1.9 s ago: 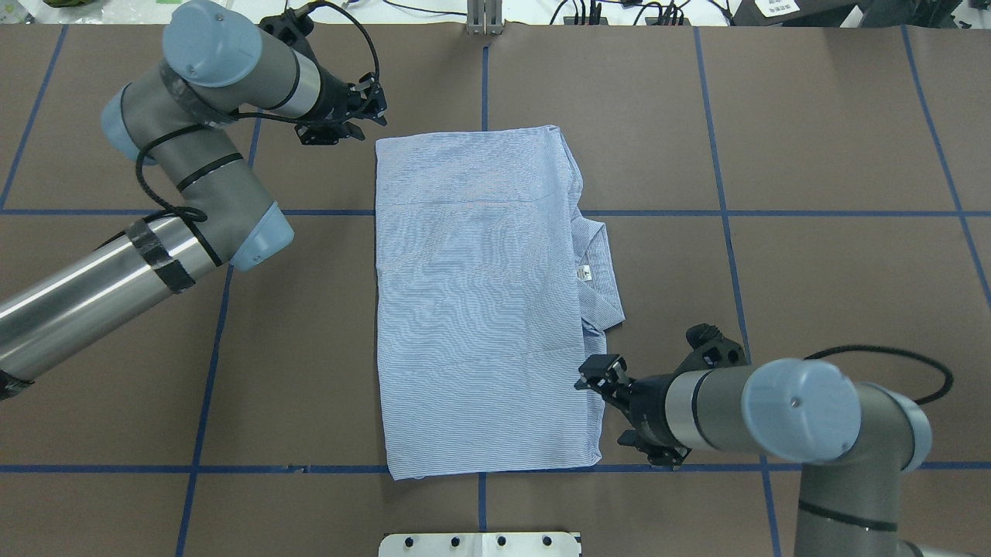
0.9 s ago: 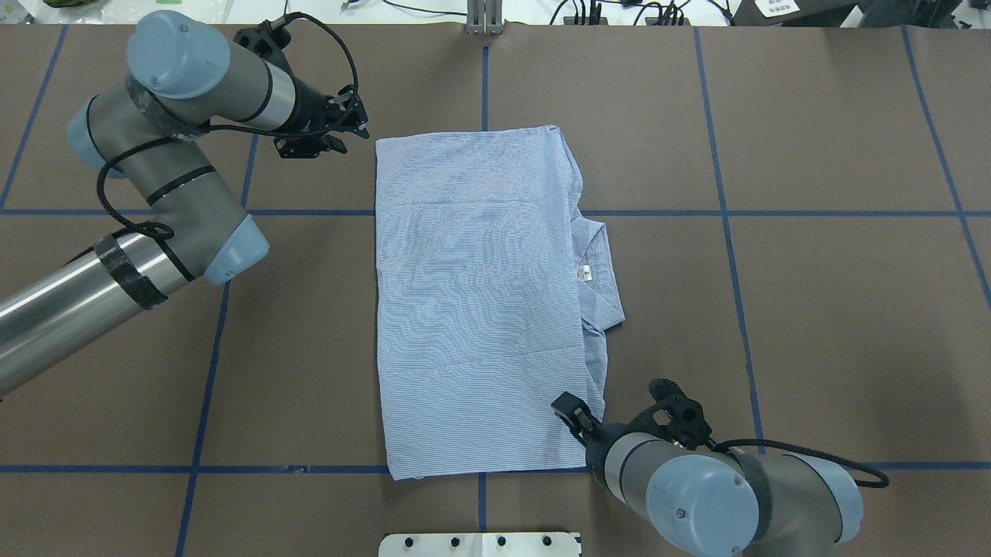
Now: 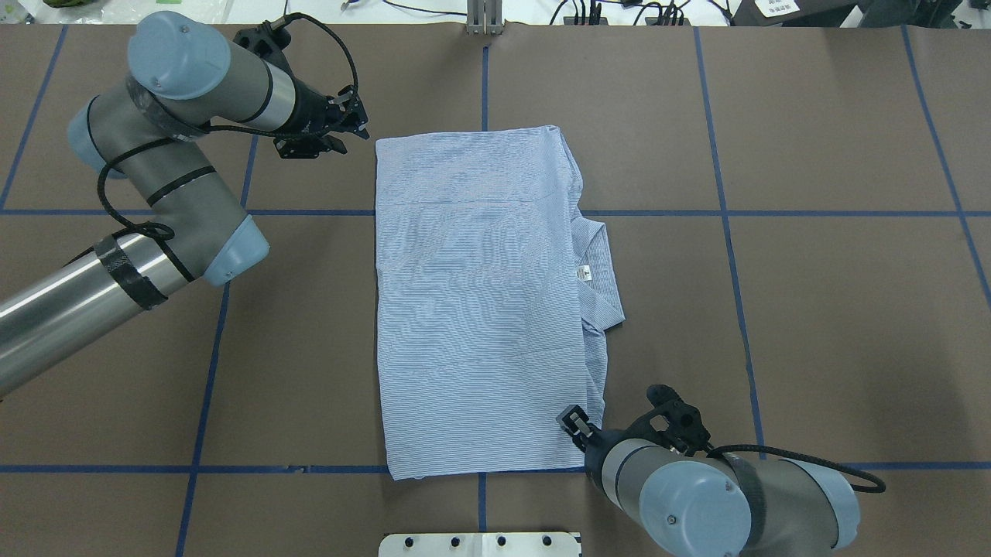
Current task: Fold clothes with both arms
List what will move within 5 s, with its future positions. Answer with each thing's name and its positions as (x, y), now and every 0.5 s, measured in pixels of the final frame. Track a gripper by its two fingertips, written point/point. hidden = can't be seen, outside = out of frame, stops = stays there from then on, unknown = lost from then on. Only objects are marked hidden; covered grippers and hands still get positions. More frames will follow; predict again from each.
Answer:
robot's left gripper: (346, 148)/(366, 135) (346, 148)/(366, 135) (337, 186)/(357, 170) (358, 321)/(379, 302) (370, 430)/(391, 412) (377, 464)/(398, 446) (382, 477)/(401, 461) (391, 476)/(405, 464) (399, 466)/(399, 466) (395, 468)/(396, 468) (379, 394)/(379, 394)
robot's right gripper: (565, 422)/(597, 459) (578, 438)/(579, 439) (577, 437)/(579, 438) (578, 438)/(579, 439) (578, 438)/(579, 440) (578, 438)/(579, 439) (577, 438)/(578, 440) (576, 437)/(577, 439) (577, 437)/(578, 438) (585, 446)/(586, 448) (604, 373)/(605, 375)

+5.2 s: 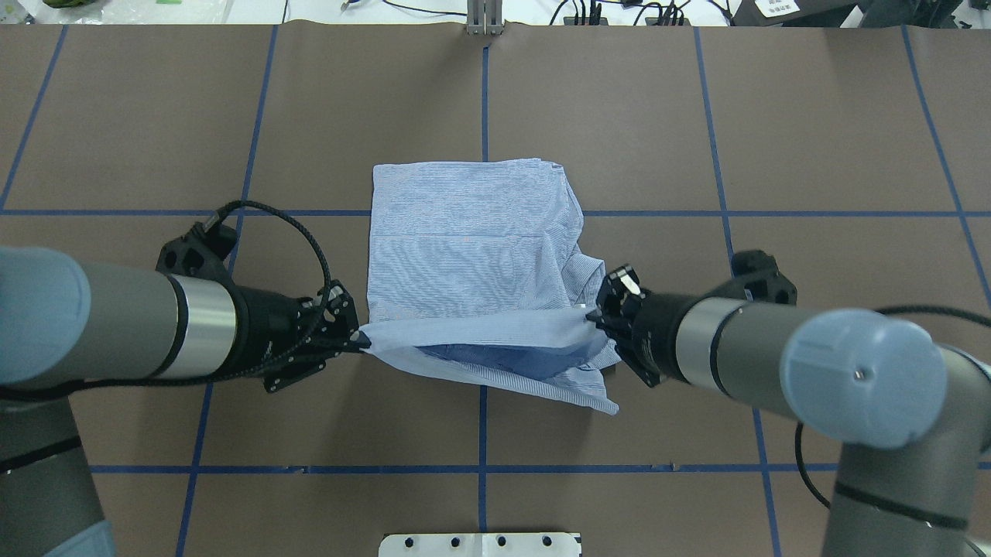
light blue striped shirt: (485, 278) (486, 268) (483, 262) (476, 254) (473, 244) (474, 230) stops
robot's left gripper: (366, 345)/(367, 345) (366, 284)/(366, 284) (361, 263)/(362, 262) (357, 203)/(358, 202) (372, 168)/(372, 168) (391, 141)/(391, 140) (366, 137)/(389, 117) (324, 128)/(365, 94) (265, 130)/(308, 101) (247, 140)/(289, 112) (243, 143)/(285, 115)
robot's right gripper: (595, 318)/(596, 320) (590, 240)/(591, 242) (592, 230)/(593, 232) (580, 196)/(581, 197) (562, 170)/(563, 172) (560, 159)/(560, 160) (557, 123)/(572, 146) (547, 104)/(578, 149) (513, 156)/(550, 195) (529, 178)/(568, 213) (539, 181)/(575, 212)

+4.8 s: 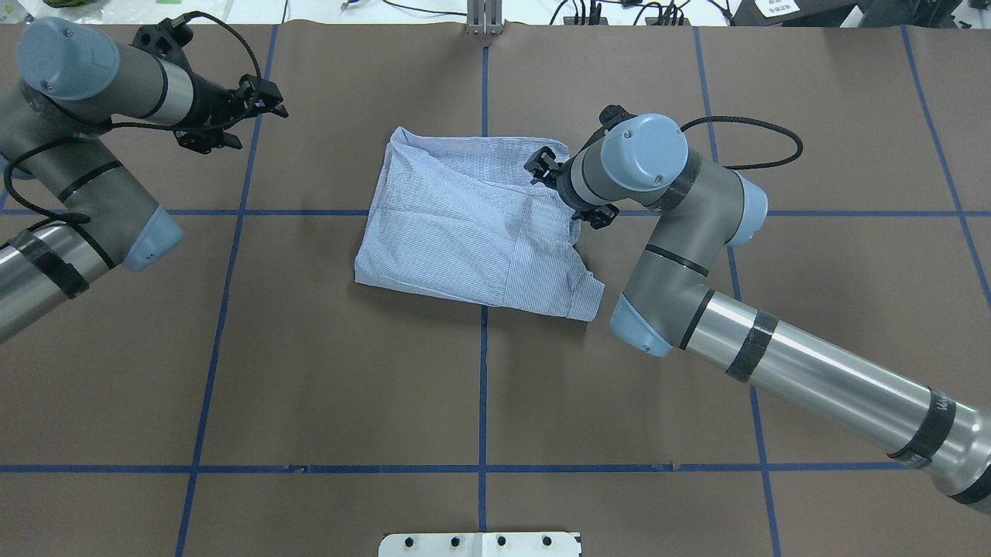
light blue striped shirt: (474, 223) (474, 223) (475, 223) (475, 223) (475, 224) (475, 224) (475, 224) (476, 224) (478, 217) (481, 211) (484, 205)
robot's right gripper: (535, 181)/(573, 213) (542, 183)/(571, 208) (559, 191)/(560, 192) (567, 192)/(568, 193) (560, 194)/(568, 201) (559, 190)/(573, 201) (565, 187)/(575, 195) (569, 189)/(570, 189) (564, 155)/(565, 155) (563, 130)/(564, 131) (554, 120)/(554, 120)

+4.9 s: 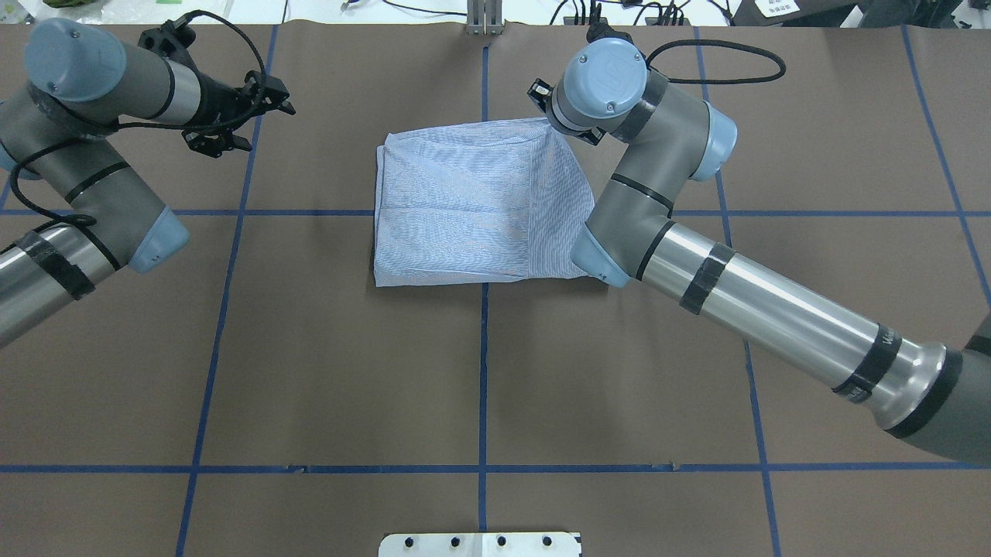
robot's left gripper: (253, 145)/(292, 112) (253, 145)/(292, 112) (252, 145)/(292, 112) (239, 151)/(282, 125) (162, 159)/(211, 159) (1, 146)/(50, 164) outside outside outside outside outside
robot's right gripper: (556, 121)/(557, 122) (560, 119)/(561, 120) (572, 93)/(602, 115) (629, 97)/(673, 126) (754, 119)/(802, 144) (899, 177)/(953, 190) (986, 236)/outside outside outside outside outside

